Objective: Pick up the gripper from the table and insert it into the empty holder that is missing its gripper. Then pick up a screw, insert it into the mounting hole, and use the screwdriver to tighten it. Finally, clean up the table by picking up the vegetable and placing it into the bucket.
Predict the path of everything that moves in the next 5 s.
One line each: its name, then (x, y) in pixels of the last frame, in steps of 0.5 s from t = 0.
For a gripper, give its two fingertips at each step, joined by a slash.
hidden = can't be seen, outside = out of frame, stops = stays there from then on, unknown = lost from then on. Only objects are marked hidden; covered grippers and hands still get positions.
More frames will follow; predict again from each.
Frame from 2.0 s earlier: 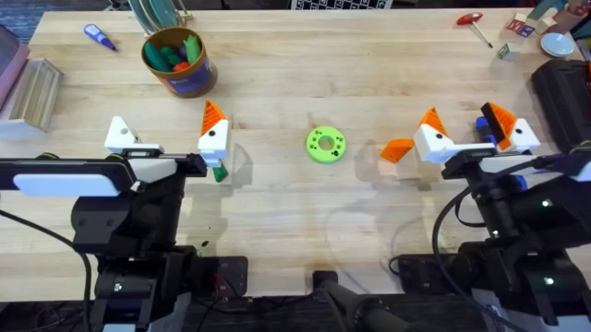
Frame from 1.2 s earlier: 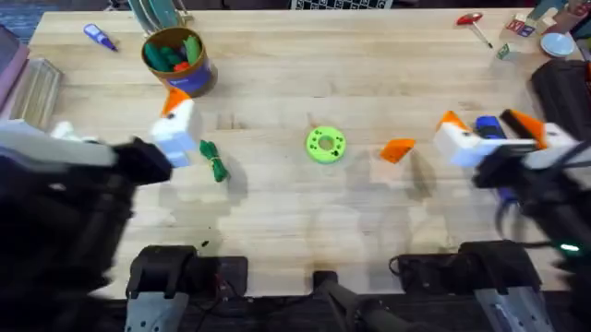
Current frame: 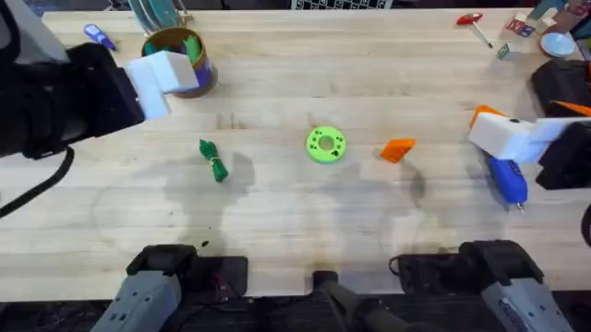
robot's left gripper: (118, 102)/(180, 79) (166, 78)/(222, 57) (155, 21)/(218, 7) (160, 52)/(229, 67) (194, 82)/(252, 107) (211, 90)/(260, 112) (245, 121)/(282, 140) (264, 130)/(298, 164) (265, 131)/(298, 165) (267, 132)/(300, 169) (269, 132)/(301, 172)

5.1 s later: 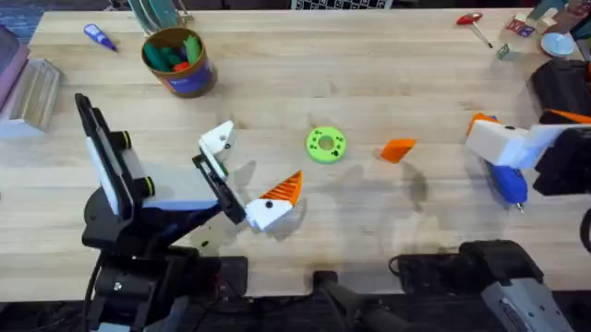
orange gripper fingertip: (397, 150) (397, 150) (397, 150) (396, 151) (399, 144) (389, 119) (345, 96) (283, 129) (271, 151) (256, 146) (249, 146)
robot's right gripper: (478, 118)/(542, 116) (431, 145)/(478, 128) (393, 157)/(421, 130) (396, 158)/(412, 141) (405, 147)/(405, 147) (427, 106)/(427, 106) (363, 103)/(363, 103) (300, 134)/(300, 134) (292, 148)/(292, 148) (279, 142)/(279, 142) (268, 141)/(268, 141)

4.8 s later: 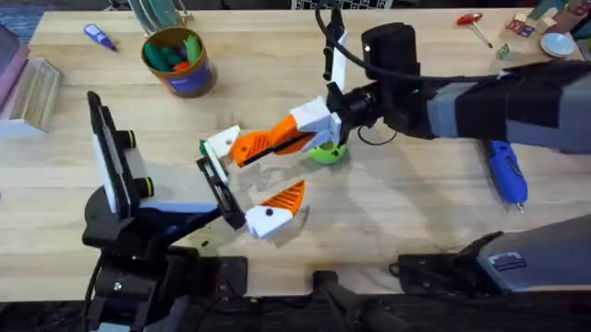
orange gripper fingertip: (253, 148) (243, 143) (236, 137) (239, 139) (242, 142) stops
robot's right gripper: (272, 143)/(272, 143) (258, 137)/(258, 137) (247, 134)/(247, 134) (248, 133)/(249, 135) (246, 134)/(251, 139) (243, 132)/(254, 143) (280, 85)/(289, 104) (336, 97)/(355, 113) (331, 163)/(353, 149) (332, 154)/(339, 151) (333, 151)/(336, 149)

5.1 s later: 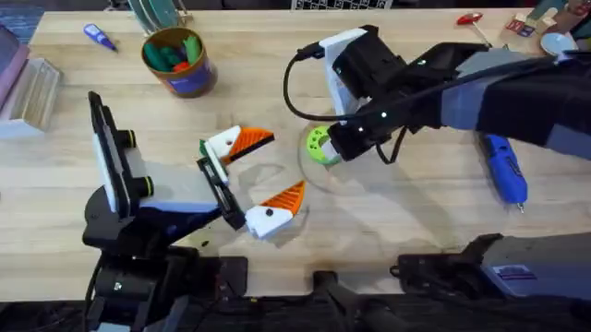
robot's right gripper: (333, 151)/(336, 149) (335, 151)/(335, 151) (336, 133)/(336, 133) (287, 110)/(287, 110) (248, 127)/(248, 127) (227, 123)/(227, 123) (233, 131)/(233, 131) (228, 137)/(228, 137) (225, 134)/(225, 134) (220, 130)/(220, 130) (219, 132)/(219, 132)

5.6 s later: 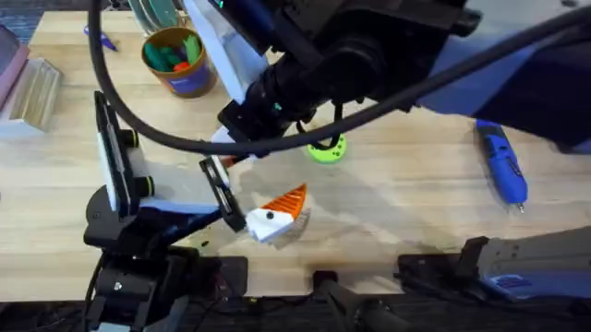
orange gripper fingertip: (247, 147) (247, 146) (247, 146) (248, 146) (248, 146) (257, 160) (262, 166) stops
small black screw: hidden hidden hidden (232, 144) (232, 144) (240, 159) (243, 166) stops
robot's left gripper: (278, 142)/(306, 185) (279, 142)/(307, 185) (278, 142)/(306, 185) (278, 142)/(306, 185) (278, 142)/(306, 185) (285, 153)/(298, 173) (292, 162)/(292, 162) stops
robot's right gripper: (227, 139)/(227, 139) (228, 139)/(228, 139) (216, 155)/(253, 116) (297, 99)/(335, 80) (355, 128)/(367, 119) (360, 148)/(367, 129) (360, 146)/(366, 125) (389, 113)/(423, 106) (474, 98)/(526, 101) (497, 126)/(548, 123) (469, 147)/(507, 143)

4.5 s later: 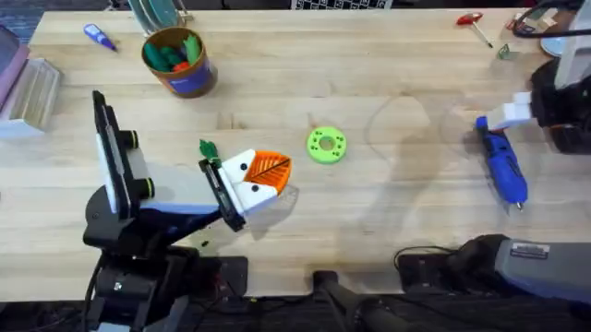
blue electric screwdriver: (501, 161) (501, 161) (501, 160) (504, 145) (514, 106) (502, 63) (409, 59) (321, 65) (248, 72) (239, 79) (236, 84)
robot's right gripper: (497, 126)/(548, 123) (469, 147)/(507, 143) (485, 144)/(494, 143) (495, 127)/(495, 127) (511, 83)/(511, 83) (526, 15)/(526, 15) outside (257, 19)/(257, 19) (227, 42)/(227, 42) (215, 57)/(215, 57) (214, 60)/(214, 60)

